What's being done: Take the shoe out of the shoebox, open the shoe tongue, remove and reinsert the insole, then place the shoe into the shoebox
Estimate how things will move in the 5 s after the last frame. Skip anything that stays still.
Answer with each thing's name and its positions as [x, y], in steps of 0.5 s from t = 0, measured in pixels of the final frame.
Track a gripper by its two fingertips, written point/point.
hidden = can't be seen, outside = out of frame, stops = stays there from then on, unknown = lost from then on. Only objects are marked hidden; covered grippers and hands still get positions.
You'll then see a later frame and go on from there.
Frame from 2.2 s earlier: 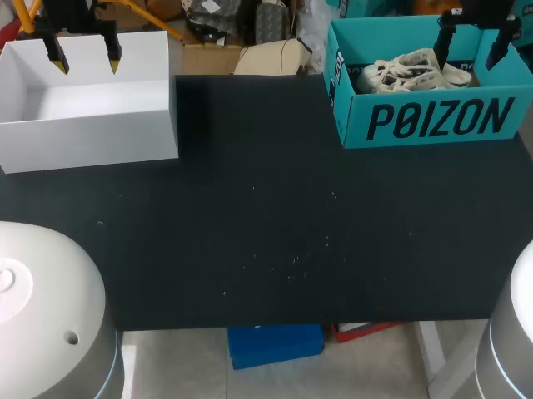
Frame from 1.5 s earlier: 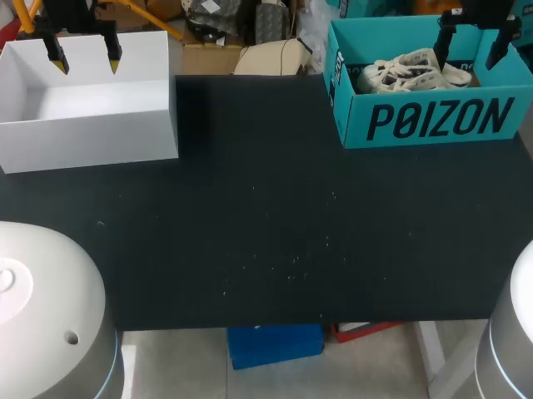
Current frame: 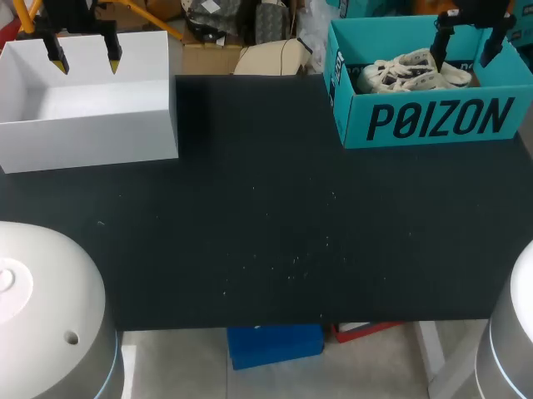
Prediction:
black and cream canvas shoe: [414, 84] [414, 84] [414, 84] [414, 84] [414, 84] [414, 84] [414, 84] [414, 84] [415, 84] [421, 79] [438, 58]
robot's right gripper: [438, 70]/[478, 66] [448, 77]/[475, 61] [445, 78]/[452, 55] [437, 64]/[434, 48] [429, 72]/[424, 60] [423, 81]/[419, 70] [421, 87]/[417, 79] [422, 93]/[420, 88] [423, 97]/[422, 94] [430, 89]/[430, 89] [444, 46]/[444, 45]

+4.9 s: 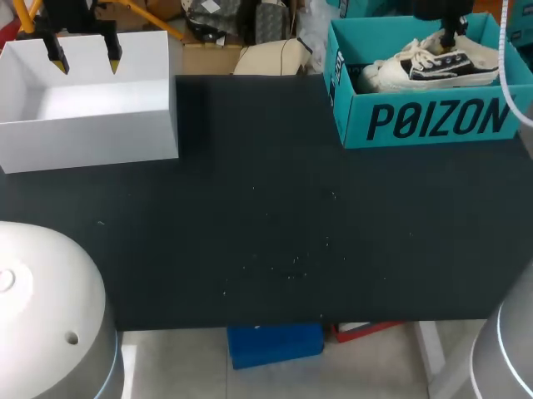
black and cream canvas shoe: [435, 67] [429, 36] [382, 51] [340, 104] [313, 168] [290, 184] [284, 188] [282, 191] stops
cream and blue insole: [441, 70] [433, 40] [387, 55] [345, 108] [318, 170] [295, 188] [289, 191] [286, 194] stops
robot's right gripper: [442, 54]/[442, 54] [440, 22]/[440, 22] [384, 27]/[384, 27] [331, 107]/[331, 107] [314, 161]/[314, 160] [295, 171]/[295, 170] [285, 180]/[285, 177] [288, 167]/[288, 143] [316, 154]/[309, 125] [328, 158]/[322, 127] [329, 158]/[322, 128]

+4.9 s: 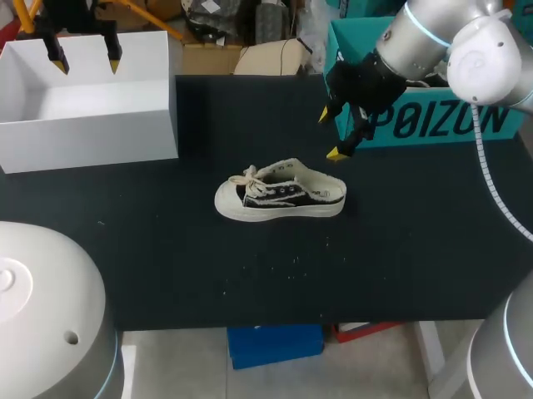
robot's left gripper: [69, 71]/[112, 71] [69, 71]/[112, 71] [69, 71]/[112, 71] [69, 71]/[112, 71] [69, 71]/[112, 71] [69, 71]/[112, 71] [69, 70]/[112, 71] [114, 76]/[160, 78] [144, 92]/[190, 94] [162, 101]/[209, 100] [230, 126]/[275, 131]
robot's right gripper: [329, 158]/[322, 128] [328, 155]/[320, 124] [333, 175]/[327, 142] [329, 197]/[326, 166] [325, 206]/[324, 177] [319, 213]/[318, 185] stops

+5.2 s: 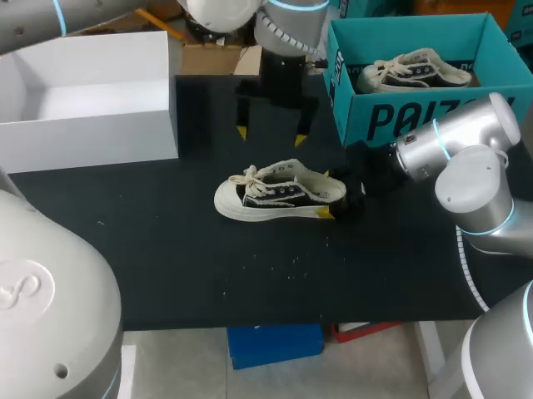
robot's left gripper: [247, 135]/[291, 142] [261, 157]/[303, 166] [267, 169]/[305, 181] [266, 177]/[302, 193] [275, 181]/[288, 188] [286, 179]/[287, 180] [273, 162]/[274, 163] [233, 174]/[236, 175] [195, 173]/[227, 184] [193, 172]/[233, 186] [233, 133]/[253, 144]

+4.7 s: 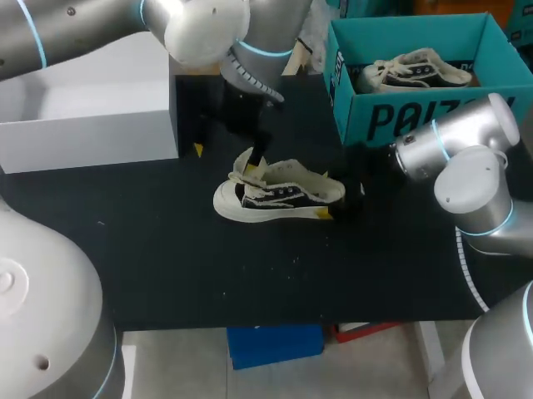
robot's left gripper: [204, 152]/[243, 168] [247, 130]/[255, 136] [255, 133]/[255, 133] [270, 139]/[270, 139] [281, 156]/[281, 156] [292, 172]/[292, 172] [289, 170]/[289, 170] [297, 193]/[297, 193] [300, 207]/[300, 207] stops

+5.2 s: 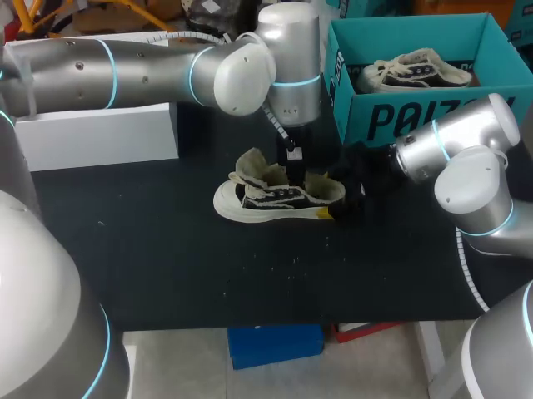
robot's left gripper: [301, 211]/[301, 211] [299, 205]/[299, 214] [293, 205]/[294, 215] [288, 203]/[289, 214] [284, 197]/[284, 209] [284, 204]/[284, 205] [284, 210]/[284, 211] [280, 211]/[280, 212] [276, 205]/[276, 206] [280, 200]/[280, 201] [293, 200]/[293, 203]

